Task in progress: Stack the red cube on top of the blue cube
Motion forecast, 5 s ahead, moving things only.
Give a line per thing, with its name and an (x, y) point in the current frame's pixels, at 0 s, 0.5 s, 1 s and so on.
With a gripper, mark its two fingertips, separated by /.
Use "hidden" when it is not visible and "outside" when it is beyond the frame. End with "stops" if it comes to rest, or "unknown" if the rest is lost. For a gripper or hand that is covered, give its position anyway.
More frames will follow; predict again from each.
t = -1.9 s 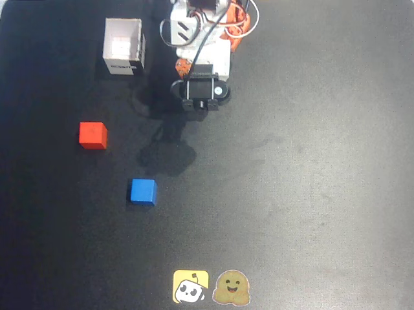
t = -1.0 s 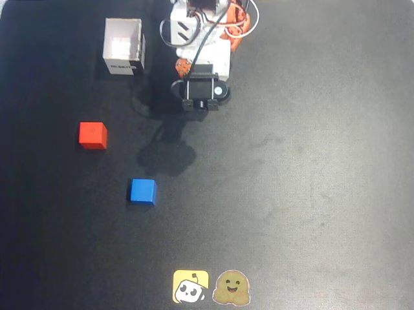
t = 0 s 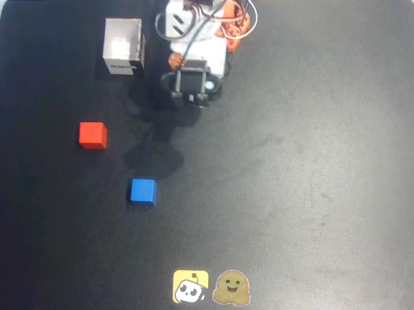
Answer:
gripper: (194, 110)/(194, 110) (148, 110)/(148, 109) (86, 119)/(87, 119) (78, 124)/(78, 124) (82, 128)/(82, 128) (85, 131)/(85, 131) (87, 132)/(87, 132) (87, 134)/(87, 134) (89, 150)/(89, 150) (83, 148)/(83, 148) (89, 145)/(95, 123)

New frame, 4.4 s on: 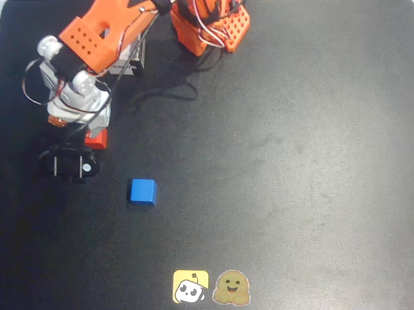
red cube: (93, 136) (93, 136) (93, 136) (93, 136) (94, 134) (98, 129) (125, 151) (136, 167) (139, 177) (138, 183) (141, 180)
gripper: (83, 148)/(83, 148) (88, 145)/(93, 124) (96, 145)/(101, 124) (101, 148)/(105, 132) (105, 143)/(109, 130) (98, 139)/(101, 126) (133, 168)/(134, 155) (140, 184)/(141, 171) (140, 194)/(142, 181) (144, 203)/(144, 190) (148, 198)/(149, 185)

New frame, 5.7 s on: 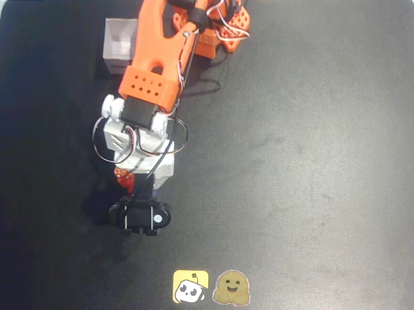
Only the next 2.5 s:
gripper: (149, 199)/(150, 186) (146, 200)/(149, 187) (146, 199)/(150, 178) (149, 199)/(153, 175) (178, 148)/(178, 147) (193, 130)/(193, 130)

